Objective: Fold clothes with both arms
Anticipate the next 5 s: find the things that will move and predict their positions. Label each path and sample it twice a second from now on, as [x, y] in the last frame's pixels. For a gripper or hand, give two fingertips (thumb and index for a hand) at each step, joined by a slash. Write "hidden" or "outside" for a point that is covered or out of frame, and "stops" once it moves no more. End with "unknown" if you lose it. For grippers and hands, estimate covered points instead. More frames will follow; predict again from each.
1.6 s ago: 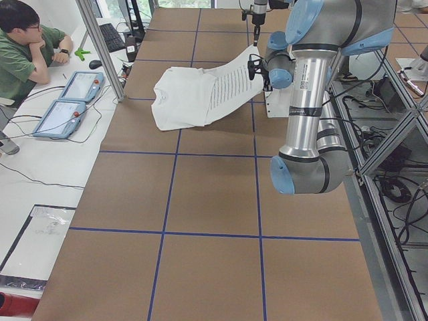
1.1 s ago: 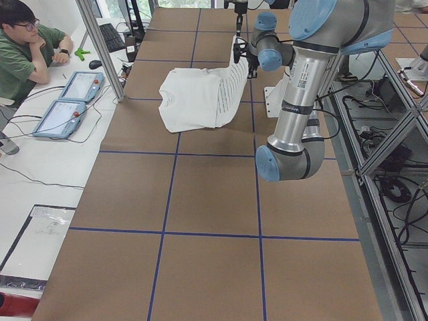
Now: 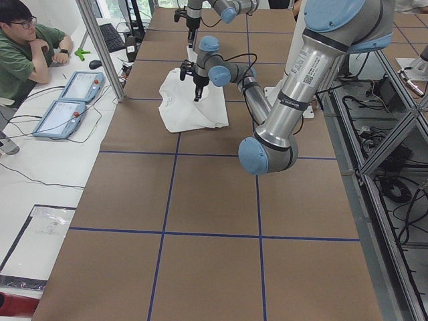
white shirt: [193, 96] [192, 97] [190, 98] [189, 99] [188, 99] [188, 99] [188, 99] [188, 99] [188, 99] [187, 101] [182, 110]
robot's left gripper: [196, 101]/[196, 101] [179, 112]/[179, 112] [169, 119]/[169, 119] [168, 120]/[168, 119] [175, 120]/[178, 111] [203, 128]/[206, 114] [212, 130]/[213, 117] [214, 129]/[214, 121] [214, 127]/[214, 123] [215, 125]/[215, 125] [206, 137]/[206, 136]
robot's right gripper: [190, 48]/[190, 48] [176, 59]/[176, 59] [172, 59]/[172, 59] [171, 59]/[171, 59] [171, 62]/[172, 56] [172, 64]/[173, 55] stops

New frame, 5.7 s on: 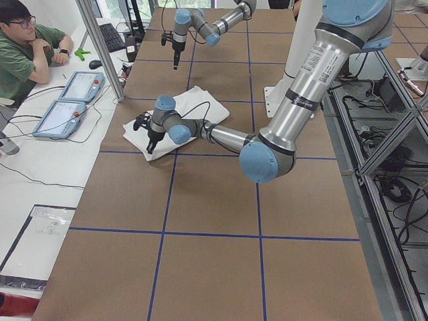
white shirt: [176, 122] [172, 124] [169, 126] [169, 126] [169, 126] [169, 126] [171, 124] [175, 122] [178, 119] [184, 114] [189, 107]
hand on the left: [40, 42]/[49, 47] [40, 42]/[50, 47] [40, 42]/[50, 46] [40, 42]/[49, 47] [40, 42]/[49, 47] [40, 42]/[49, 47] [40, 42]/[49, 47] [40, 42]/[49, 47] [40, 42]/[49, 47] [38, 38]/[46, 41] [36, 32]/[41, 32]
robot's left gripper: [149, 153]/[149, 153] [129, 146]/[130, 146] [132, 150]/[139, 138] [133, 149]/[141, 136] stops
robot's right gripper: [175, 69]/[177, 61] [176, 71]/[177, 62] [170, 84]/[173, 76] [167, 97]/[169, 89] [170, 103]/[172, 96] [170, 104]/[172, 97] [171, 103]/[172, 101] [173, 102]/[173, 101] [185, 96]/[185, 96] [200, 88]/[200, 88] [208, 82]/[208, 82]

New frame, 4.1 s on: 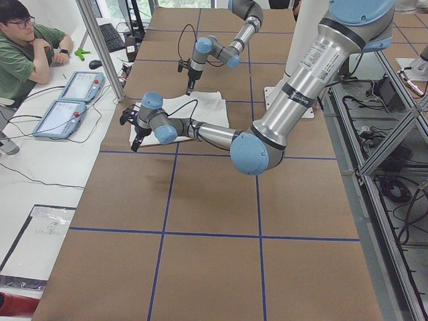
white shirt: [179, 118] [185, 112] [190, 106] [195, 102] stops
hand on the left: [40, 42]/[49, 47] [38, 37]/[45, 39] [35, 31]/[40, 30] [32, 27]/[34, 24] [27, 29]/[25, 24] [21, 32]/[16, 25] [23, 35]/[19, 25] [34, 33]/[36, 29] [46, 31]/[57, 34] [31, 31]/[41, 33] [30, 30]/[40, 33]
robot's left gripper: [135, 150]/[143, 138] [135, 150]/[143, 137] [136, 147]/[144, 134] [156, 135]/[162, 121] [198, 124]/[200, 109] [220, 122]/[219, 107] [227, 122]/[226, 109] [231, 123]/[230, 111] [233, 122]/[232, 113] [233, 116]/[233, 116] [233, 116]/[233, 116]
robot's right gripper: [188, 95]/[188, 94] [203, 86]/[203, 86] [208, 83]/[208, 81] [205, 78]/[206, 73] [211, 67]/[211, 62] [215, 67]/[216, 61] [216, 67]/[216, 62] [216, 67]/[217, 62] [217, 68]/[217, 63] [219, 70]/[222, 65] [225, 76]/[233, 71]

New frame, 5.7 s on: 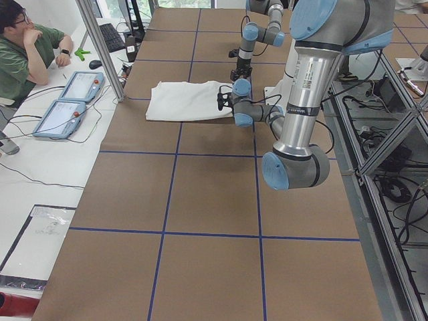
white shirt: [195, 101] [195, 101] [195, 101] [195, 101] [195, 101] [196, 100] [199, 100] [202, 100] [206, 100] [202, 102] [197, 104]
robot's left gripper: [233, 112]/[233, 112] [233, 112]/[233, 112] [233, 112]/[233, 112] [233, 112]/[233, 111] [233, 112]/[233, 111] [234, 111]/[234, 111] [242, 100]/[242, 100] [248, 89]/[248, 89] [224, 89]/[224, 89] [201, 96]/[201, 96] [183, 108]/[183, 108]
robot's right gripper: [234, 86]/[243, 84] [234, 90]/[243, 87] [234, 91]/[243, 89] [233, 93]/[242, 91] [236, 94]/[240, 93] [238, 91]/[238, 91] [246, 77]/[247, 77] [249, 67]/[249, 67] [229, 64]/[229, 63] [207, 72]/[208, 72] [193, 82]/[193, 82]

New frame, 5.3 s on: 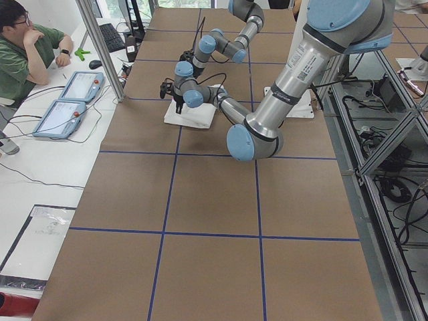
hand on the left: [29, 29]/[40, 33] [38, 35]/[49, 38] [47, 40]/[58, 44] [58, 51]/[66, 56] [52, 63]/[59, 69] [39, 76]/[44, 81] [26, 89]/[30, 94] [25, 90]/[29, 95] [25, 91]/[28, 95] [26, 88]/[31, 92] [27, 88]/[31, 91]
hand on the right: [56, 60]/[59, 66] [56, 61]/[59, 66] [56, 61]/[58, 67] [53, 63]/[54, 68] [51, 64]/[51, 69] [48, 65]/[49, 70] [46, 66]/[46, 71] stops
robot's left gripper: [178, 114]/[179, 113] [175, 117]/[178, 107] [178, 123]/[182, 110] [171, 127]/[174, 116] [154, 127]/[157, 116] [146, 129]/[152, 116] stops
robot's right gripper: [189, 87]/[189, 86] [184, 87]/[190, 82] [183, 87]/[190, 79] [183, 87]/[190, 79] [183, 88]/[190, 81] [178, 92]/[186, 85] [174, 94]/[181, 88] [175, 94]/[181, 89] [180, 91]/[180, 91] [179, 87]/[179, 87] [176, 84]/[177, 83]

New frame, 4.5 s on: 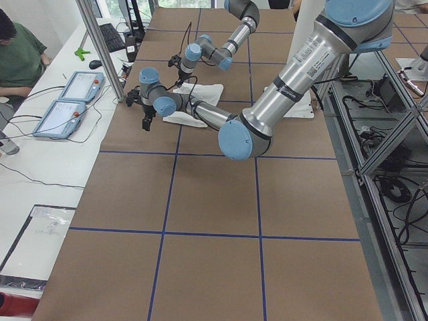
robot's left gripper: [148, 130]/[154, 117] [148, 129]/[154, 116] [151, 129]/[157, 116] [150, 133]/[158, 120] [140, 155]/[153, 142] [135, 190]/[150, 174] [158, 221]/[171, 200] [182, 231]/[190, 207] [181, 229]/[190, 206] [180, 224]/[189, 201] [181, 225]/[190, 202]
robot's right gripper: [179, 87]/[179, 87] [176, 84]/[177, 83] [172, 83]/[177, 74] [173, 67]/[177, 59] [180, 43]/[180, 35] [191, 25]/[189, 18] [204, 16]/[202, 10] [214, 11]/[212, 5] [216, 11]/[215, 5] stops

